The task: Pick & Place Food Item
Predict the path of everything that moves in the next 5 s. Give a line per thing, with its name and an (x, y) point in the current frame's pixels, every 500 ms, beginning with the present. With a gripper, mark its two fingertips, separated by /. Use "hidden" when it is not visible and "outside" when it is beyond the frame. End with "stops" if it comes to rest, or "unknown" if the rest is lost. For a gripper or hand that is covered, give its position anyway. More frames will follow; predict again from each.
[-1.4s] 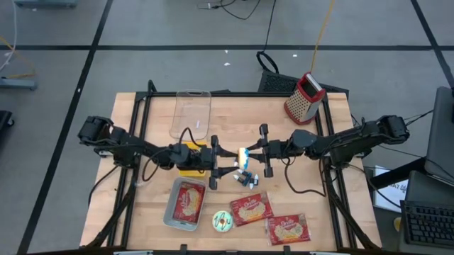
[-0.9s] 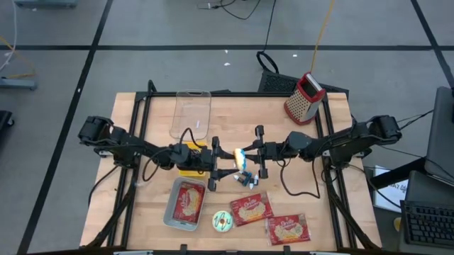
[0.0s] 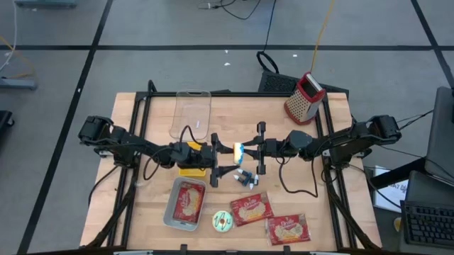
blue frosted donut: (238, 154) (227, 151) (216, 148) (204, 151) (197, 158) (195, 157) (194, 155) (194, 155) (195, 154) stops
robot's left gripper: (240, 150)/(241, 164) (240, 154)/(241, 160) (231, 151)/(231, 152) (201, 159)/(201, 159) (199, 164)/(199, 164) (196, 161)/(197, 162) (196, 158)/(196, 159) (194, 157)/(195, 159) (194, 154)/(197, 161) (195, 156)/(198, 162) (206, 157)/(209, 167)
robot's right gripper: (237, 150)/(237, 147) (237, 151)/(237, 148) (247, 149)/(248, 138) stops

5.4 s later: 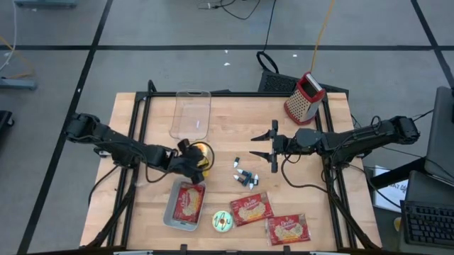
robot's left gripper: (203, 153)/(207, 163) (198, 152)/(203, 161) (199, 156)/(202, 160) (197, 157)/(197, 158) (194, 158)/(195, 159) (196, 162)/(197, 163) (194, 160)/(194, 161) (192, 157)/(192, 158) (190, 155)/(190, 157) (190, 155)/(191, 159) (192, 152)/(194, 161)

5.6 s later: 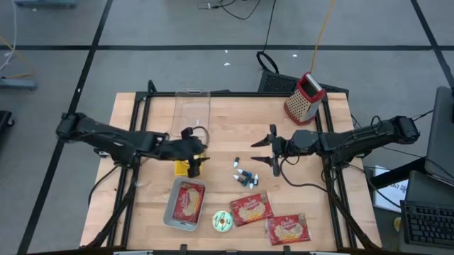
red popcorn packet: (251, 209) (251, 209) (251, 209) (251, 209) (251, 209) (251, 209) (251, 209) (251, 207) (251, 197) (263, 162) (262, 178)
small white-capped bottle: (256, 180) (256, 180) (256, 180) (256, 180) (256, 180) (256, 180) (256, 180) (256, 180) (256, 180) (267, 176) (279, 170)
small white-capped bottle: (251, 183) (251, 183) (251, 183) (251, 183) (251, 183) (251, 183) (251, 183) (251, 183) (251, 183) hidden (261, 161)
robot's left gripper: (208, 147)/(210, 158) (209, 156)/(209, 168) (217, 163)/(217, 174) (218, 158)/(219, 169) (218, 157)/(219, 168) (218, 157)/(219, 168) (218, 157)/(219, 168) (218, 157)/(219, 168) (219, 157)/(220, 168) (222, 153)/(223, 164) (240, 156)/(240, 167)
robot's right gripper: (251, 157)/(251, 147) (256, 164)/(256, 155) (257, 165)/(257, 155) (257, 183)/(255, 173) (276, 198)/(275, 190) (272, 196)/(274, 190) (265, 199)/(267, 194) (264, 194)/(264, 193) (261, 181)/(261, 180) (267, 162)/(267, 162) (266, 166)/(266, 166)

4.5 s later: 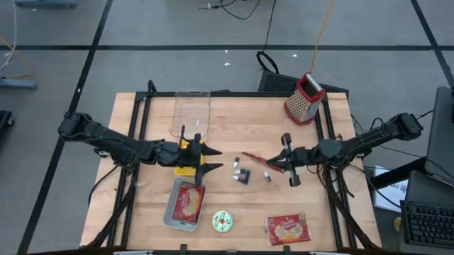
red popcorn packet: (263, 162) (262, 178) (259, 174) (257, 171) (259, 171) (249, 172) (229, 178) (208, 189) (187, 199) (188, 208) (187, 212)
small white-capped bottle: (267, 176) (279, 170) hidden hidden hidden (282, 167) stops
robot's left gripper: (222, 153)/(223, 164) (240, 156)/(240, 167) (256, 162)/(256, 172) (261, 163)/(261, 173) (263, 166)/(263, 167) (252, 166)/(252, 166) (221, 165)/(221, 165) (190, 175)/(190, 175) (180, 199)/(180, 199) (184, 210)/(184, 210) (182, 211)/(182, 211)
robot's right gripper: (267, 162)/(267, 162) (266, 166)/(266, 166) (261, 166)/(261, 166) (261, 166)/(261, 166) (260, 166)/(260, 166) (266, 169)/(265, 165) stops

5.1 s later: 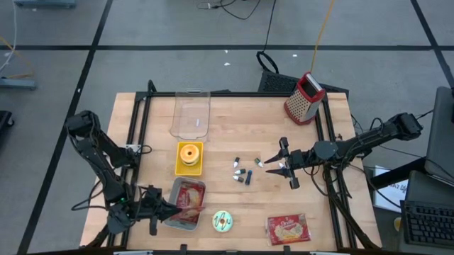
red popcorn packet: (187, 212) (190, 209) (190, 208) (189, 200) stops
robot's left gripper: (182, 211)/(182, 211) (182, 207)/(182, 208) (184, 201)/(184, 209) (184, 196)/(184, 205) (178, 181)/(179, 189) (183, 167)/(185, 175) (194, 166)/(195, 174) (199, 151)/(200, 158) stops
robot's right gripper: (266, 171)/(264, 163) (266, 171)/(264, 164) (266, 171)/(264, 164) (266, 171)/(264, 164) (266, 171)/(264, 164) (266, 171)/(264, 164) (281, 188)/(276, 181) (278, 209)/(272, 199) (301, 221)/(300, 211) (303, 220)/(304, 214) (305, 219)/(305, 215)

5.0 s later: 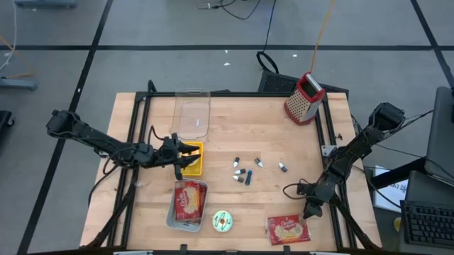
red popcorn packet: (288, 229) (287, 231) (286, 232) (285, 233) (282, 232) (279, 231) (263, 215) (262, 209) (262, 209) (262, 209) (256, 215)
robot's right gripper: (305, 219)/(305, 215) (303, 218)/(303, 216) (299, 217)/(300, 212) (301, 222)/(301, 217) (304, 220)/(304, 217) (300, 217)/(300, 217) (280, 203)/(280, 203) (274, 189)/(274, 189) (278, 202)/(276, 194) (276, 200)/(279, 194) (273, 207)/(275, 200)

